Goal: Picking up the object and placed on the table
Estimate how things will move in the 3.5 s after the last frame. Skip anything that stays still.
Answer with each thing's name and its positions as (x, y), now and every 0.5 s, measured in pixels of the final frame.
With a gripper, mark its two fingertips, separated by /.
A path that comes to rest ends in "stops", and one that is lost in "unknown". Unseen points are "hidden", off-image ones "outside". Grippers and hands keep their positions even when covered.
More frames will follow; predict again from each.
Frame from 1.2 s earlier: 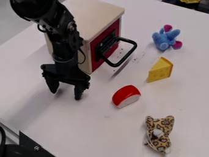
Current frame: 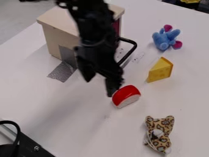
red and white toy sushi: (126, 97) (126, 95) (125, 92) (111, 68) (82, 32) (67, 19) (69, 13) (70, 14)
black robot gripper: (88, 82)/(110, 97) (101, 88)/(119, 102) (114, 94)/(129, 107) (101, 72)/(116, 83) (73, 38)/(90, 46) (58, 25)/(75, 32) (60, 19)/(76, 25) (59, 18)/(79, 22)

